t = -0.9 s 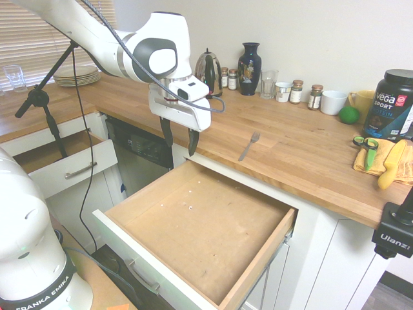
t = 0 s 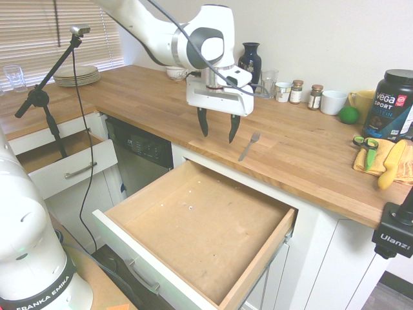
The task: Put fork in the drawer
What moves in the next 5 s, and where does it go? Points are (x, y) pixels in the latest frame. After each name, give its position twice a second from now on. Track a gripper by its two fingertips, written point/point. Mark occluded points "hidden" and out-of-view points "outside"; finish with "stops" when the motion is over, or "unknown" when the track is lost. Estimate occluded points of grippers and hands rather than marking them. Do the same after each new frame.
metal fork: (250, 145) (250, 145) (250, 145) (250, 145) (250, 145) (249, 145) (246, 143) (248, 139) (247, 129) (241, 120) (226, 129)
gripper: (230, 141)/(208, 135) (251, 134)/(229, 128) (255, 142)/(235, 135) (262, 142)/(242, 135) (262, 145)/(244, 139) (255, 144)/(247, 141) (249, 141)/(248, 141) (250, 136)/(250, 136) (253, 124)/(253, 124) (246, 114)/(246, 114) (228, 127)/(228, 127)

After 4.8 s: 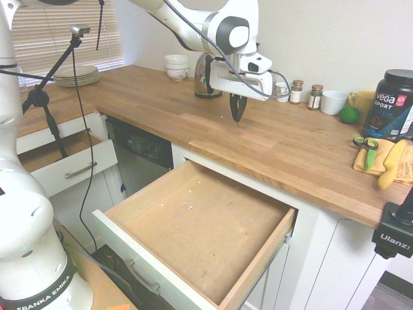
metal fork: (233, 123) (216, 138) (199, 153) (190, 168) (192, 183) (195, 198) (199, 208) (205, 211) (202, 214) (201, 217) (201, 218)
gripper: (236, 121)/(236, 121) (216, 138)/(216, 138) (200, 152)/(200, 152) (196, 162)/(196, 162) (197, 180)/(197, 180) (198, 197)/(198, 197) (203, 205)/(203, 205) (208, 206)/(208, 206) (206, 209)/(206, 209) (206, 209)/(206, 209) (210, 211)/(202, 206)

